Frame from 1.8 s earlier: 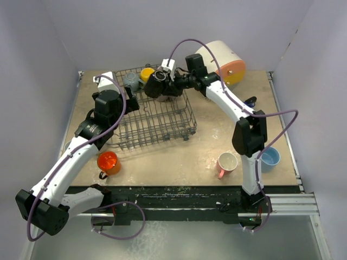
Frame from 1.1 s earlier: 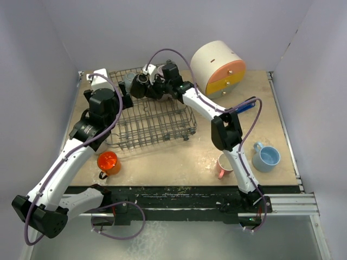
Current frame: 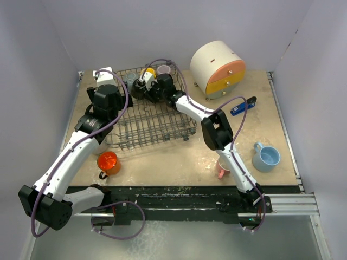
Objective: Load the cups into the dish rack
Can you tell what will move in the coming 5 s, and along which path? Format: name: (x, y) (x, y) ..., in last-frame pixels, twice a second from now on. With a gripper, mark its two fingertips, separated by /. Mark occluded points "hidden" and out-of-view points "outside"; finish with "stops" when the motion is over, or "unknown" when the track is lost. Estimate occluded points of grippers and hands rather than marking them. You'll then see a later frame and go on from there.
robot's left gripper: (104, 98)/(126, 94) (106, 99)/(127, 94) (106, 100)/(127, 94) (109, 101)/(129, 96) (122, 97)/(123, 97) (131, 97)/(131, 97) (136, 95)/(136, 95) (134, 96)/(136, 96) (135, 97)/(136, 96) (126, 90)/(130, 89) (105, 105)/(121, 98)
robot's right gripper: (146, 96)/(147, 95) (149, 100)/(150, 98) (146, 101)/(150, 96) (138, 91)/(143, 80) (169, 82)/(175, 71) (180, 86)/(187, 75) (180, 90)/(186, 79) (180, 92)/(186, 81) (180, 92)/(186, 82) (180, 94)/(186, 84) (180, 98)/(184, 84)

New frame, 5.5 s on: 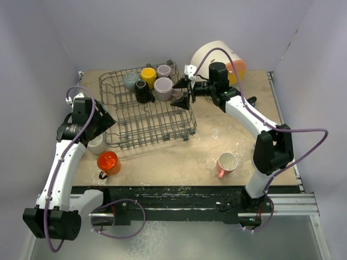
white speckled mug: (96, 142) (96, 142) (96, 142) (96, 142) (96, 142) (96, 142) (96, 142) (96, 142) (92, 139) (84, 133) (76, 124)
robot's left gripper: (100, 130)/(113, 121) (100, 130)/(109, 123) (98, 130)/(107, 122) (96, 130)/(101, 126) (94, 130)/(97, 127) (95, 140)/(100, 130) (94, 134)/(95, 125) (95, 137)/(95, 130) (95, 135)/(96, 134) (84, 123)/(84, 122) (75, 116)/(75, 115)

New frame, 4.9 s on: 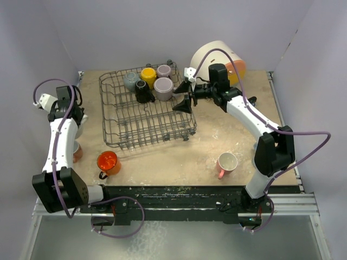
white speckled mug: (75, 127) (79, 108) (99, 93) (115, 84) (126, 79) (131, 78) (136, 74) (139, 61) (147, 56) (156, 53) (156, 53)
robot's left gripper: (75, 119)/(76, 118) (82, 101)/(83, 100) (104, 86)/(105, 85) (120, 80)/(121, 79) (131, 79)/(132, 79) (138, 78)/(139, 79) (143, 79)/(143, 79) (146, 67)/(147, 67) (151, 56)/(152, 56) (160, 63)/(161, 64) (161, 64)/(161, 65)
robot's right gripper: (173, 108)/(174, 93) (172, 105)/(173, 89) (171, 103)/(173, 87) (171, 101)/(173, 85) (175, 99)/(177, 84) (176, 100)/(179, 85) (175, 98)/(175, 86) (172, 87)/(171, 81) (166, 75)/(165, 73) (162, 71)/(160, 71) (160, 71)/(160, 72)

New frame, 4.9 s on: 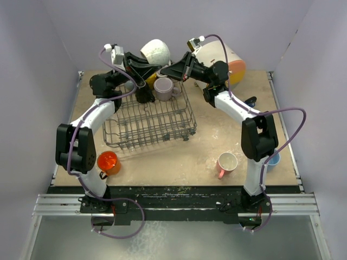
white speckled mug: (156, 53) (156, 53) (156, 53) (156, 53) (157, 52) (156, 56) (160, 56) (157, 58) (140, 67) (122, 84) (120, 90)
robot's left gripper: (161, 64)/(161, 65) (156, 54)/(159, 61) (158, 55)/(158, 56) (157, 56)/(157, 56) (159, 56)/(159, 56) (158, 59)/(158, 61) (146, 69)/(149, 71) (118, 83)/(127, 80) (95, 102)/(106, 97) (87, 107)/(99, 102) (87, 115)/(99, 109)
robot's right gripper: (160, 71)/(160, 72) (160, 71)/(160, 71) (160, 73)/(159, 73) (161, 76)/(159, 73) (156, 74)/(155, 72) (156, 75)/(156, 75) (160, 74)/(159, 74) (158, 75)/(158, 75) (141, 82)/(142, 81) (125, 98)/(126, 96) (125, 98)/(126, 97)

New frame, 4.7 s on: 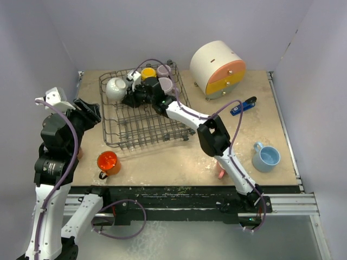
white speckled mug: (117, 89) (121, 91) (122, 92) (122, 92) (122, 92) (122, 93) (121, 95) (121, 96) stops
robot's left gripper: (86, 109)/(98, 104) (87, 115)/(98, 110) (88, 115)/(101, 110) (88, 115)/(101, 110) (88, 115)/(101, 110) (88, 113)/(101, 109) (88, 113)/(101, 108) (88, 113)/(101, 108) (87, 112)/(100, 108) (92, 115)/(104, 110) (111, 133)/(119, 126)
robot's right gripper: (123, 100)/(124, 99) (127, 100)/(128, 99) (128, 103)/(129, 101) (128, 102)/(129, 101) (128, 103)/(129, 101) (128, 103)/(129, 102) (127, 104)/(129, 102) (122, 110)/(129, 103) (116, 105)/(121, 95) (124, 107)/(127, 95) (146, 104)/(147, 91)

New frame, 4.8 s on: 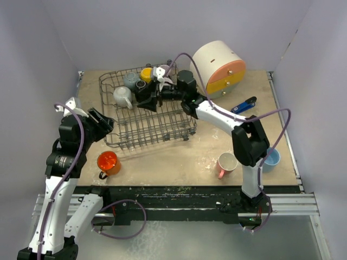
orange mug: (109, 164) (109, 164) (109, 164) (109, 164) (111, 166) (112, 167) (117, 159) (131, 142) (142, 120) (140, 94) (143, 70)
robot's left gripper: (103, 125)/(113, 119) (118, 142)/(125, 134) (113, 156)/(122, 148) (115, 157)/(122, 152) (121, 159)/(121, 158) (121, 159)/(121, 159) (124, 153)/(125, 152) (138, 137)/(138, 137) (145, 116)/(145, 115) (139, 88)/(139, 88) (141, 68)/(141, 67)
robot's right gripper: (137, 105)/(139, 93) (155, 107)/(156, 94) (157, 110)/(159, 97) (157, 110)/(159, 98) (158, 111)/(159, 99) (158, 111)/(159, 99) (156, 108)/(157, 95) (155, 99)/(156, 87) (158, 95)/(159, 83) (168, 88)/(170, 73) (170, 90)/(172, 74)

